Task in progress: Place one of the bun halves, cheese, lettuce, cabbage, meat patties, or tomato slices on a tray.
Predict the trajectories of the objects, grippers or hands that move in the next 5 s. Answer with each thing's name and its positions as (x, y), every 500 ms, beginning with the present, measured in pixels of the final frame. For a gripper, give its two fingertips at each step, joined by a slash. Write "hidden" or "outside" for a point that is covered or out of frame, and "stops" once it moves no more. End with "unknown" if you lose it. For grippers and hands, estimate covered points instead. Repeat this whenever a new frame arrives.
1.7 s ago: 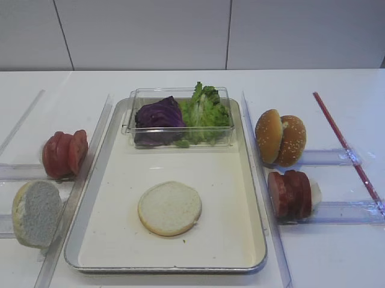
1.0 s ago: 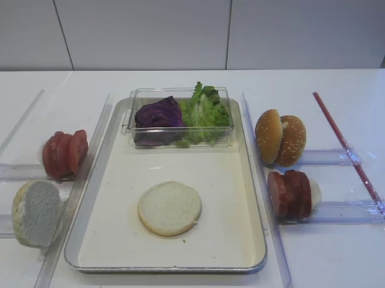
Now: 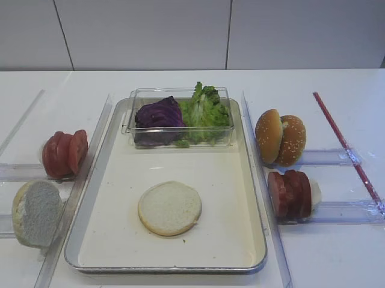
robot's right gripper: outside outside outside (332, 58)/(370, 46) (254, 45)/(288, 35) (213, 51)/(242, 41) (197, 72)/(224, 64) (193, 96)/(217, 88) (190, 102)/(212, 94) (196, 109)/(215, 101) (194, 115)/(213, 107)

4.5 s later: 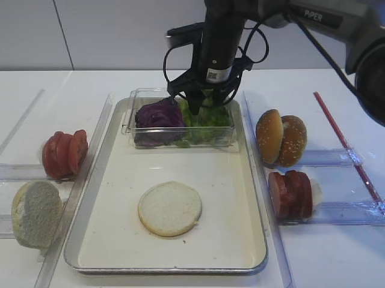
green lettuce leaf: (205, 116) (204, 118) (204, 118) (204, 120) (205, 119) (207, 117) (208, 109) (208, 98) (209, 88) (209, 79) (207, 84)
robot's right gripper: (196, 110)/(215, 101) (194, 115)/(213, 107) (197, 115)/(212, 109) (198, 117)/(213, 111) (201, 121)/(213, 115) (210, 118)/(213, 117) (211, 117)/(214, 116) (205, 102)/(208, 101) (206, 79)/(209, 78) (200, 62)/(203, 61) (207, 59)/(211, 58)

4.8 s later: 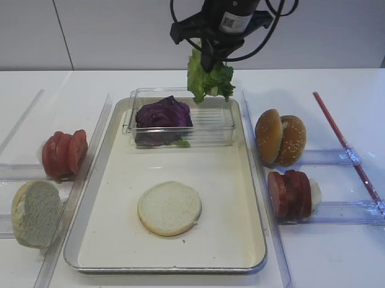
green lettuce leaf: (209, 74) (204, 100) (195, 124) (184, 144) (173, 165) (169, 185) (168, 204) (167, 206) (167, 203) stops
robot's right gripper: (205, 64)/(208, 63) (204, 74)/(208, 73) (175, 123)/(179, 121) (159, 146)/(162, 144) (156, 154)/(160, 152) (159, 177)/(162, 174) (161, 197)/(165, 194) (155, 203)/(169, 190) (150, 182)/(166, 167) (160, 158)/(175, 143) (179, 116)/(197, 105)

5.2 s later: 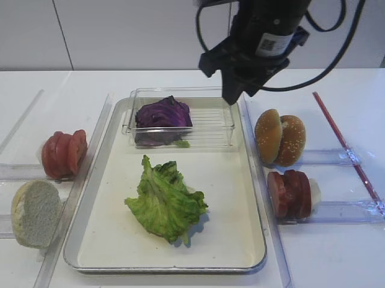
robot's right gripper: (223, 98)/(241, 90) (304, 72)/(332, 68) (358, 33)/outside outside outside outside stops

